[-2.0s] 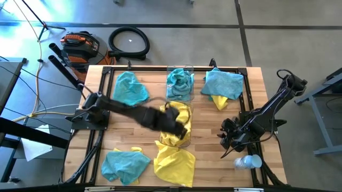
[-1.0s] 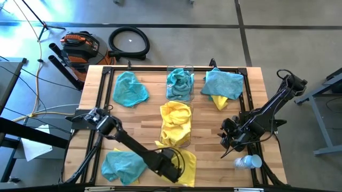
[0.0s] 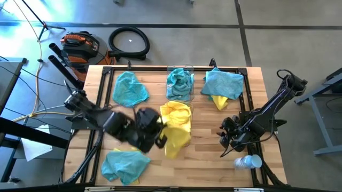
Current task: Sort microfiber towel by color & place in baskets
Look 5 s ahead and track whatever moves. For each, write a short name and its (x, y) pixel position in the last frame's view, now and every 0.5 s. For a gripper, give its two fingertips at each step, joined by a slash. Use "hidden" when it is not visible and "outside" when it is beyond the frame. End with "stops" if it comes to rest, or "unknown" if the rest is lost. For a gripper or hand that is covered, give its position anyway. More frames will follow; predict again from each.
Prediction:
yellow microfiber towel: (173, 141) (177, 125) (178, 121) (177, 121) (177, 122) (177, 122) (178, 123) (176, 122) (174, 122) stops
robot's left gripper: (165, 124)/(165, 124) (174, 111)/(174, 111) (166, 103)/(166, 103) (173, 116)/(173, 116) (172, 124)/(172, 125) (173, 120)/(174, 124) (173, 113)/(174, 117) (180, 117)/(180, 121) (177, 120)/(177, 124) (175, 109)/(175, 114) (165, 100)/(165, 104)
robot's right gripper: (217, 133)/(220, 128) (215, 130)/(219, 127) (216, 127)/(220, 124) (215, 125)/(220, 123) (214, 125)/(219, 124) (214, 126)/(218, 124) (214, 126)/(218, 125) (213, 127)/(217, 125) (212, 127)/(217, 126) (212, 127)/(216, 125) (209, 106)/(214, 104)

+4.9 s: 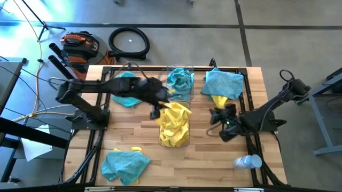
light blue microfiber towel: (223, 84) (223, 84) (223, 84) (222, 84) (220, 79) (219, 90) (217, 90) (204, 81) (186, 78) (178, 83) (178, 85)
dark teal microfiber towel: (215, 85) (215, 85) (215, 87) (214, 89) (214, 92) hidden hidden hidden (215, 90) stops
robot's left gripper: (169, 104)/(169, 108) (151, 92)/(152, 95) (147, 91)/(149, 93) (147, 93)/(148, 95) (137, 84)/(138, 87) (134, 87)/(135, 90) stops
robot's right gripper: (209, 109)/(214, 108) (213, 89)/(219, 87) (214, 85)/(219, 84) (217, 85)/(218, 85) (224, 77)/(225, 77) (221, 89)/(223, 89) (219, 88)/(220, 88) (215, 71)/(215, 71) (191, 64)/(191, 64) (178, 71)/(178, 71) (175, 85)/(175, 85)

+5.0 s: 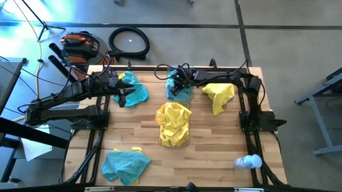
robot's left gripper: (134, 86)/(135, 89) (134, 86)/(135, 89) (134, 86)/(135, 89) (134, 86)/(135, 89) (134, 86)/(135, 89) (134, 86)/(135, 89) (134, 86)/(135, 89) (134, 85)/(135, 88) (132, 85)/(135, 88) (126, 88)/(129, 89) (129, 92)/(130, 92)
robot's right gripper: (175, 85)/(175, 85) (174, 87)/(176, 85) (175, 77)/(178, 74) (173, 87)/(174, 84) (174, 91)/(176, 88) (173, 86)/(175, 84) (180, 83)/(182, 81) (190, 87)/(192, 85) (197, 98)/(200, 96) (198, 98)/(200, 97) (200, 99)/(203, 98)

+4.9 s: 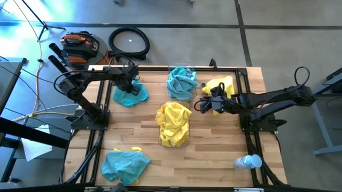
teal microfiber towel: (130, 92) (138, 94) (147, 82) (169, 65) (182, 66) (181, 71) stops
robot's left gripper: (128, 91)/(130, 91) (135, 92)/(135, 92) (145, 73)/(145, 73) (169, 52)/(169, 52) (178, 52)/(178, 52) (185, 64)/(185, 64) (183, 74)/(183, 74) (184, 74)/(184, 74) (186, 75)/(188, 76) (183, 69)/(186, 69) (174, 69)/(178, 71)
robot's right gripper: (200, 99)/(203, 98) (206, 102)/(208, 100) (211, 101)/(211, 101) (211, 100)/(211, 100) (211, 100)/(211, 100) (212, 99)/(212, 98) (213, 99)/(213, 99) (213, 100)/(213, 99) (213, 100)/(213, 100) (212, 100)/(213, 99) (209, 92)/(209, 92)

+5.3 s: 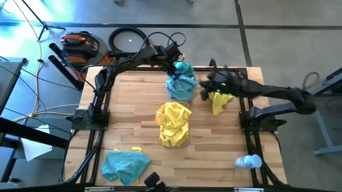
robot's left gripper: (170, 68)/(172, 70) (156, 71)/(158, 73) (138, 83)/(140, 85) (130, 85)/(132, 87) (129, 86)/(131, 89) (129, 87)/(131, 90) stops
robot's right gripper: (200, 83)/(200, 83) (184, 73)/(184, 73) (176, 64)/(176, 64) (175, 74)/(175, 74) (174, 75)/(174, 75) (177, 71)/(177, 71) (177, 88)/(177, 88) (174, 85)/(174, 85) (176, 79)/(176, 79) (191, 83)/(191, 83) (212, 93)/(213, 93)

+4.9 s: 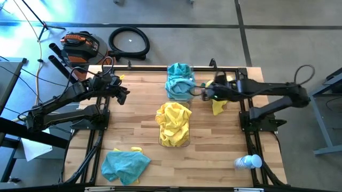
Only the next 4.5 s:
yellow microfiber towel: (219, 94) (218, 94) (218, 94) (216, 94) (198, 100) (179, 119) (173, 127) stops
dark teal microfiber towel: (215, 90) (215, 90) (215, 90) (214, 91) (208, 98) (206, 102) stops
robot's right gripper: (210, 91)/(210, 91) (218, 97)/(223, 96) (214, 95)/(221, 93) (217, 97)/(217, 97) (206, 100)/(206, 100) (174, 118)/(174, 118) (182, 123)/(182, 123) (176, 134)/(176, 134) (173, 143)/(173, 143) (172, 143)/(172, 142)

